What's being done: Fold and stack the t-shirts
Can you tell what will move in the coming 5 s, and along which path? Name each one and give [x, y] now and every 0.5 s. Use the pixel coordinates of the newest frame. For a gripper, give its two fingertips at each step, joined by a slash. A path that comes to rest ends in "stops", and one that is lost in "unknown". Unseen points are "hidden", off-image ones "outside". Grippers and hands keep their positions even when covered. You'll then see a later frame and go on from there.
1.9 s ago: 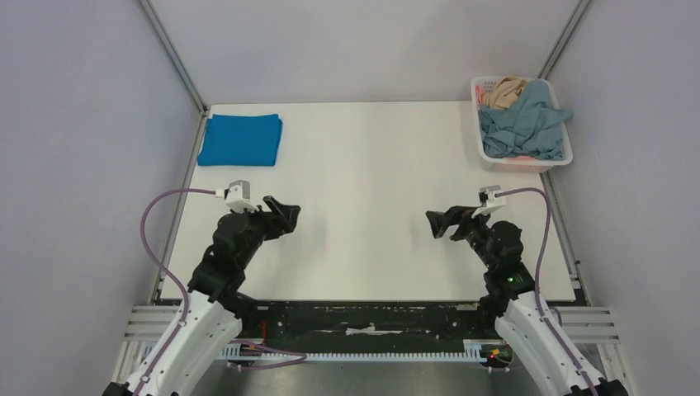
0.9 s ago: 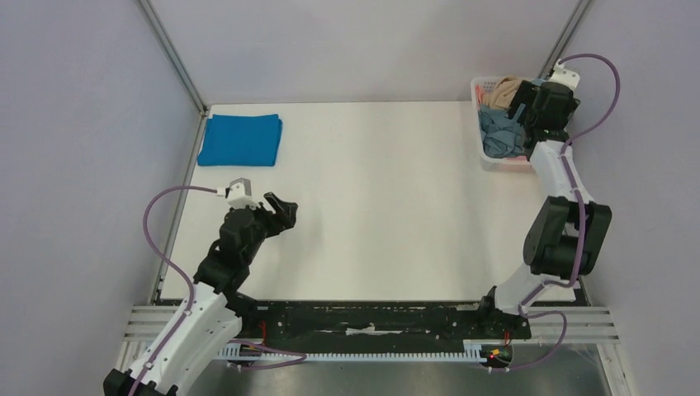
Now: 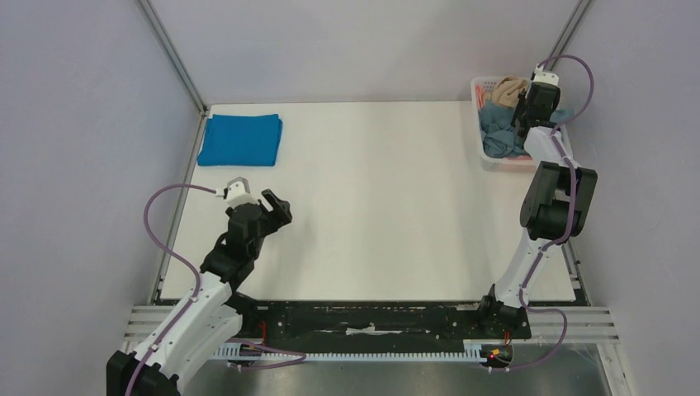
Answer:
grey-blue t-shirt: [524, 125] [518, 113] [514, 100] [443, 98] [415, 178] [393, 238] [393, 237] [394, 229] [402, 221] [405, 217] [404, 216]
robot's left gripper: [264, 213]/[286, 202] [261, 213]/[283, 202] [258, 212]/[280, 200] [268, 214]/[290, 204] [266, 214]/[287, 203] [312, 232]/[333, 227] [327, 240]/[348, 237] [336, 242]/[357, 243] [367, 245]/[386, 251] [384, 239]/[400, 245] [389, 240]/[389, 240]
robot's right gripper: [524, 118]/[527, 119] [554, 99]/[555, 100] [568, 51]/[568, 51] [439, 63]/[440, 63] [436, 184]/[466, 187] [395, 244]/[423, 233] [374, 300]/[389, 280] [399, 259]/[399, 258] [429, 245]/[429, 245] stops

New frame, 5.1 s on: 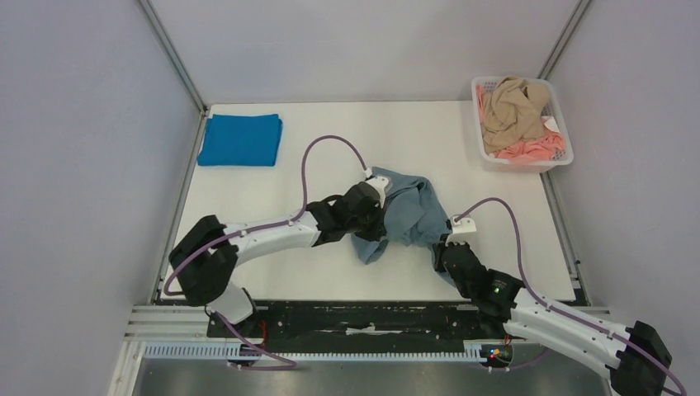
grey-blue t-shirt: [404, 216] [389, 212] [367, 212] [360, 216] [354, 220] [357, 219] [362, 216] [365, 212] [366, 204] [359, 196] [352, 188]
robot's left gripper: [385, 233]/[385, 233] [325, 193]/[325, 193] [277, 169]/[277, 169] [196, 125]/[196, 125] [141, 128]/[141, 128] [268, 106]/[278, 103] [298, 141]/[323, 137] [321, 228]/[344, 226] [337, 176]/[358, 169] [330, 166]/[351, 159] [285, 213]/[310, 204]
robot's right gripper: [434, 246]/[434, 245] [454, 237]/[454, 237] [472, 184]/[472, 184] [538, 125]/[539, 125] [589, 126]/[589, 126] [495, 190]/[504, 193] [473, 186]/[506, 195] [414, 219]/[441, 216] [395, 225]/[420, 222] [385, 219]/[413, 215] [426, 218]/[457, 222]

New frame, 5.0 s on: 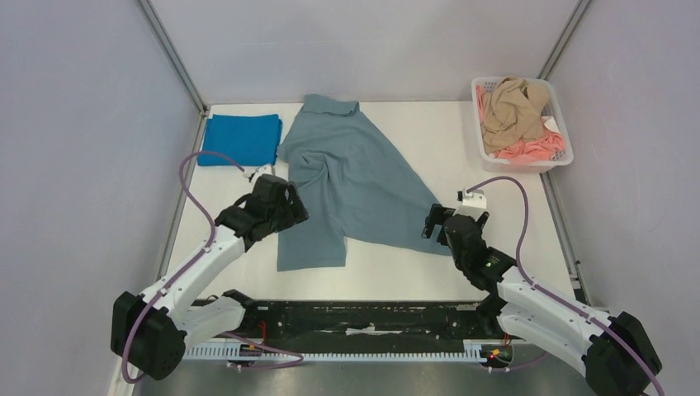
grey-blue t-shirt: [351, 187] [351, 187] [352, 187] [354, 187] [354, 187] [357, 181] [360, 170] [364, 160] [314, 207] [343, 229] [359, 237]
robot's left gripper: [281, 222]/[305, 212] [278, 264]/[296, 255] [295, 253]/[295, 253] [291, 244]/[291, 244] [291, 244]/[291, 244] [290, 245]/[290, 245] [286, 184]/[286, 184] [173, 96]/[173, 96] [44, 85]/[44, 85] [252, 45]/[252, 45] [315, 137]/[315, 137]
robot's right gripper: [427, 218]/[458, 222] [431, 222]/[463, 226] [437, 225]/[469, 230] [470, 226]/[501, 238] [462, 246]/[486, 253] [463, 246]/[465, 247] [465, 201]/[466, 202] [522, 127]/[523, 127] [594, 131]/[595, 131] [499, 131]/[500, 131] [462, 175]/[462, 175]

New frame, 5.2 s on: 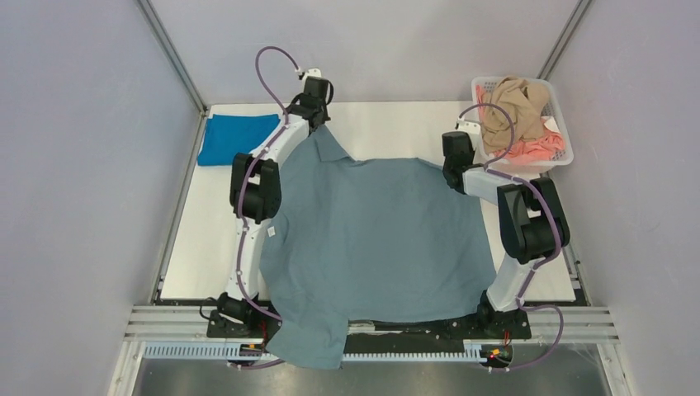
robot's left gripper: [317, 116]/[317, 116] [306, 113]/[325, 109] [315, 135]/[335, 127] [317, 151]/[335, 142] [322, 151]/[340, 140] [304, 172]/[324, 161] [298, 201]/[317, 189] [293, 207]/[312, 194] stops
robot's right gripper: [460, 164]/[461, 164] [448, 154]/[477, 160] [400, 185]/[428, 182] [390, 200]/[416, 195] [389, 198]/[415, 193] [368, 177]/[392, 164] [318, 142]/[337, 122] [318, 150]/[331, 126] [333, 138]/[346, 116] [321, 140]/[336, 116] [314, 157]/[322, 131]

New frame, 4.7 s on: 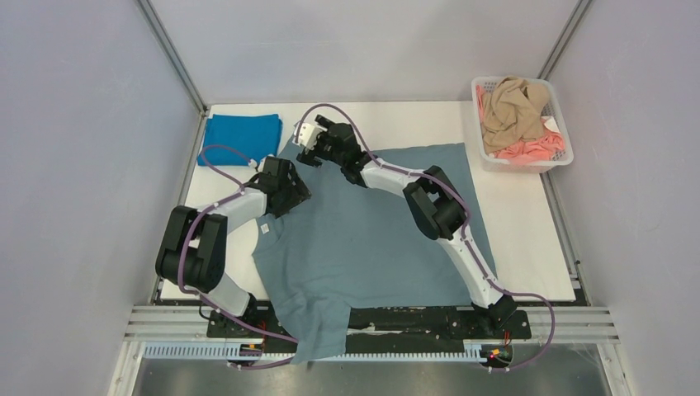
grey-blue t-shirt: [364, 230] [364, 230] [362, 230] [362, 230] [363, 225] [365, 206] [366, 198] stops
robot's left gripper: [288, 209]/[308, 196] [287, 210]/[307, 197] [283, 210]/[303, 197] [285, 199]/[305, 186] [299, 197]/[318, 185] [319, 160]/[336, 148] [321, 152]/[338, 141] [308, 216]/[333, 209] [283, 286]/[303, 282] [295, 291]/[301, 290] [302, 285]/[302, 285]
robot's right gripper: [307, 150]/[319, 124] [321, 149]/[329, 124] [367, 114]/[387, 96] [389, 141]/[418, 130] [414, 191]/[444, 189] [421, 166]/[449, 169] [425, 151]/[453, 153] [438, 190]/[469, 193] [440, 195]/[472, 198] [445, 197]/[476, 201] [457, 210]/[487, 221]

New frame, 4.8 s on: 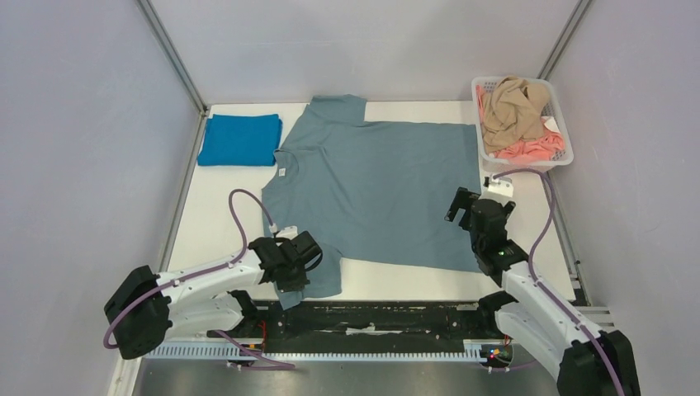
grey-blue t-shirt: [366, 198] [366, 198] [366, 198] [366, 198] [367, 197] [369, 191] [370, 180] [370, 175] stops
robot's left gripper: [300, 287]/[300, 287] [303, 285]/[303, 285] [304, 284]/[304, 284] [303, 284]/[303, 284] [302, 281]/[302, 281] [309, 252]/[309, 252] [310, 205]/[310, 205] [313, 180]/[313, 180] [299, 161]/[319, 155] [306, 182]/[328, 175] [323, 182]/[342, 175]
robot's right gripper: [453, 203]/[485, 211] [460, 237]/[489, 251] [455, 249]/[482, 264] [455, 256]/[483, 270] [465, 260]/[467, 261] [465, 247]/[466, 247] [464, 219]/[465, 219] [472, 205]/[472, 205] [470, 194]/[480, 198] [445, 192]/[474, 201] [428, 204]/[456, 208]

